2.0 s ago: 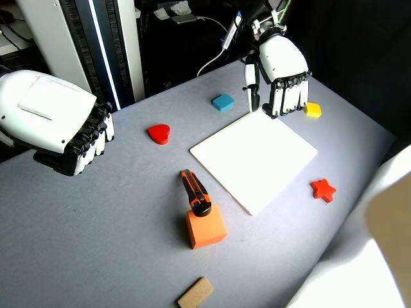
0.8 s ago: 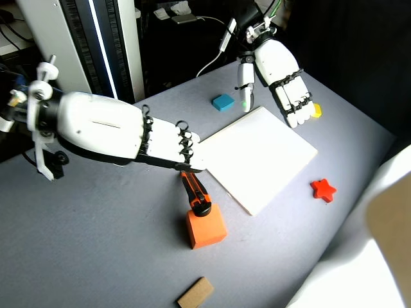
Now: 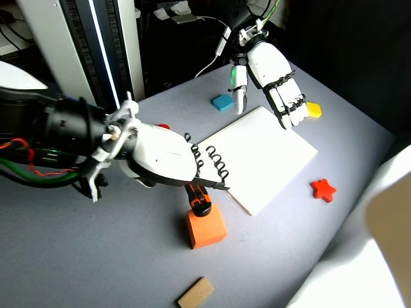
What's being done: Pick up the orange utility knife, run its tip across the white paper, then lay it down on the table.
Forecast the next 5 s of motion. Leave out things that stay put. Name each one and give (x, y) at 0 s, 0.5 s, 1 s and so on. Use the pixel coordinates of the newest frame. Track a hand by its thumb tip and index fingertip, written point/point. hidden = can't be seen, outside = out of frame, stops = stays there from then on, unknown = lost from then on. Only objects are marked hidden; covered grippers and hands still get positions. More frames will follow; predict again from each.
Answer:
orange and black utility knife: (196, 193) (196, 193) (196, 193) (199, 192) (202, 191) (205, 189) hidden hidden hidden hidden (252, 160)
orange cube: (206, 226) (206, 226) (206, 226) (207, 226) (208, 225) (207, 225) (190, 228) (186, 234) stops
left hand: (156, 183)/(226, 173) (179, 189)/(235, 186) (189, 192)/(236, 191) (193, 194)/(234, 195) (196, 195)/(232, 199) (198, 197)/(227, 203) (187, 200)/(198, 207) (188, 202)/(199, 204) (223, 196)/(228, 191) (245, 190)/(240, 179) (266, 185)/(253, 167)
right hand: (239, 114)/(286, 128) (241, 116)/(289, 129) (243, 116)/(290, 129) (242, 117)/(290, 130) (242, 117)/(290, 130) (242, 117)/(290, 131) (243, 117)/(290, 130) (243, 117)/(290, 131) (246, 118)/(294, 131) (257, 118)/(306, 129) (268, 119)/(318, 127)

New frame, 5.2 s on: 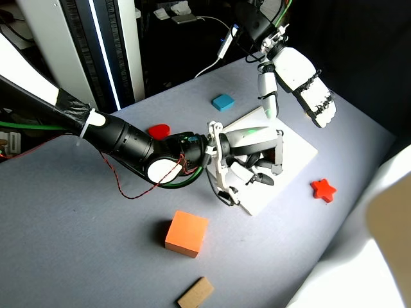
orange and black utility knife: (252, 160) (250, 160) (245, 166) (241, 171) (240, 166) hidden hidden hidden hidden hidden (195, 185)
left hand: (273, 183)/(256, 164) (272, 180)/(254, 163) (269, 184)/(251, 168) (265, 190)/(246, 174) (245, 189)/(229, 176) (199, 195)/(190, 190) (176, 196)/(172, 199) (172, 195)/(189, 201) (160, 191)/(187, 194) (141, 185)/(166, 184) (122, 178)/(145, 173)
right hand: (272, 119)/(321, 126) (272, 119)/(321, 126) (272, 119)/(321, 126) (271, 119)/(320, 126) (263, 120)/(312, 130) (242, 122)/(289, 140) (225, 121)/(271, 144) (220, 119)/(265, 144) (223, 120)/(262, 140) (226, 121)/(254, 134) (230, 122)/(247, 128)

